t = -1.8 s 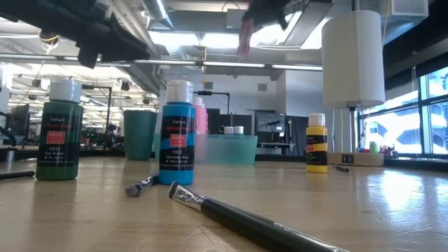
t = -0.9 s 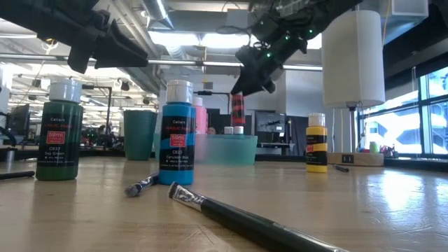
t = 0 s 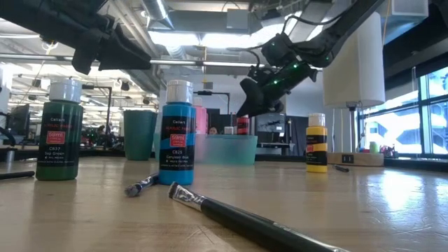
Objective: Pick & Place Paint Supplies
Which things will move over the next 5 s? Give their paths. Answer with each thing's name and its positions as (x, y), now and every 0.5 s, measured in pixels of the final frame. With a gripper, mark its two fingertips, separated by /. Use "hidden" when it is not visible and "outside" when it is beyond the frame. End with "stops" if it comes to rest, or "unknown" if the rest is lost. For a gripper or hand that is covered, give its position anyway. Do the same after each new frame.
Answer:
red paint bottle: (243, 128) (247, 132) (246, 138) (245, 143) stops
robot's left gripper: (151, 59)/(151, 65) (151, 59)/(151, 65) (155, 64)/(156, 70) (156, 64)/(156, 70) (155, 65)/(156, 70) (155, 66)/(155, 71) (153, 70)/(153, 76) (152, 72)/(152, 78) stops
robot's right gripper: (238, 116)/(242, 117) (242, 119)/(246, 120) (241, 132)/(246, 133) (240, 133)/(248, 134) (240, 133)/(251, 135) (238, 121)/(249, 124) (260, 102)/(274, 111) (306, 125)/(327, 131) (322, 131)/(346, 134) (323, 148)/(347, 149) (324, 150)/(347, 150)

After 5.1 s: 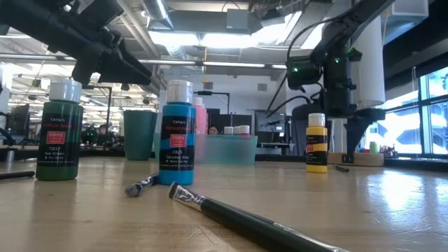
black paintbrush: (340, 168) (340, 168) (340, 168) (340, 168) (340, 168) (342, 168) (346, 168) (350, 167) (334, 146) (314, 112) (277, 65)
robot's left gripper: (151, 75)/(151, 81) (151, 74)/(151, 81) (151, 74)/(151, 81) (151, 74)/(151, 81) (151, 74)/(151, 81) (151, 74)/(151, 81) (151, 74)/(151, 81) (151, 74)/(151, 81) (151, 74)/(151, 81) (152, 75)/(150, 81) (165, 38)/(160, 31)
robot's right gripper: (325, 154)/(348, 154) (321, 163)/(345, 165) (321, 162)/(343, 166) (328, 165)/(347, 167) (333, 171)/(349, 171) (336, 171)/(344, 171) (336, 171)/(338, 171) (335, 170)/(335, 170) (320, 155)/(320, 155) (294, 112)/(294, 112) (245, 52)/(245, 52)

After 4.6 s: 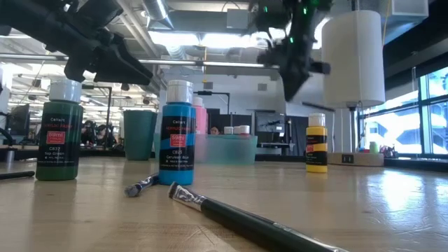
black paintbrush: (310, 105) (269, 55) (227, 5) (215, 4) (207, 5) (207, 5) (207, 7) (208, 7) stops
robot's left gripper: (152, 75)/(150, 81) (167, 28)/(161, 18) (172, 4)/outside outside outside outside outside outside outside outside outside
robot's right gripper: (288, 102)/(288, 102) (233, 37)/(233, 37) outside outside outside outside outside outside outside outside outside

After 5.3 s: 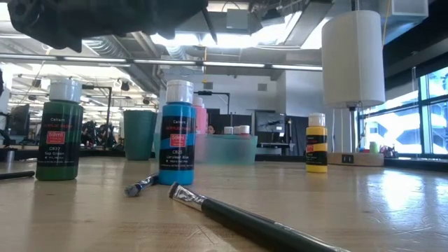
black paintbrush: (206, 14) (177, 20) (144, 34) (133, 58) (138, 85) (140, 102) (141, 106) stops
robot's left gripper: (205, 0)/outside (182, 15)/(182, 14) (144, 35)/(144, 35) (134, 64)/(135, 64) (138, 91)/(139, 91) (143, 103)/(144, 103) (142, 108)/(143, 108) stops

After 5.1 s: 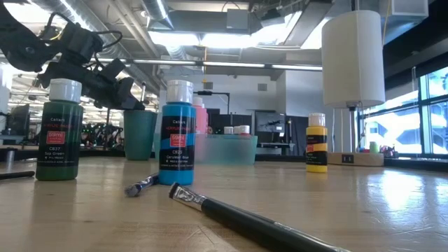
robot's left gripper: (142, 109)/(143, 108) (141, 108)/(144, 108) (141, 109)/(145, 107) (140, 109)/(145, 107) (143, 108)/(147, 107) (144, 102)/(149, 100) (154, 84)/(153, 81) (147, 43)/(141, 38) (129, 57)/(123, 55) (85, 82)/(86, 77) (46, 90)/(51, 88)
robot's right gripper: outside outside outside outside outside outside outside outside outside/(207, 2) (204, 0)/(207, 5) (209, 4)/(210, 9)

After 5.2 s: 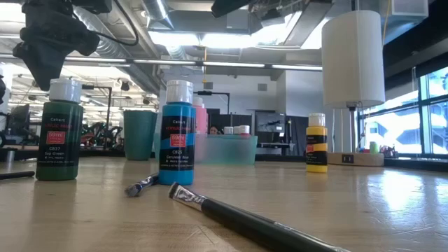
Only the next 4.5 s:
robot's left gripper: (46, 90)/(52, 86) (49, 90)/(58, 86) (26, 90)/(41, 93) (31, 106)/(43, 109) (38, 127)/(51, 129) (34, 146)/(46, 149) (21, 162)/(35, 164) (23, 164)/(35, 165) stops
robot's right gripper: (215, 11)/(215, 15) (236, 30)/(231, 30) (236, 56)/(232, 54) (230, 54)/(227, 54) (236, 54)/(232, 56) stops

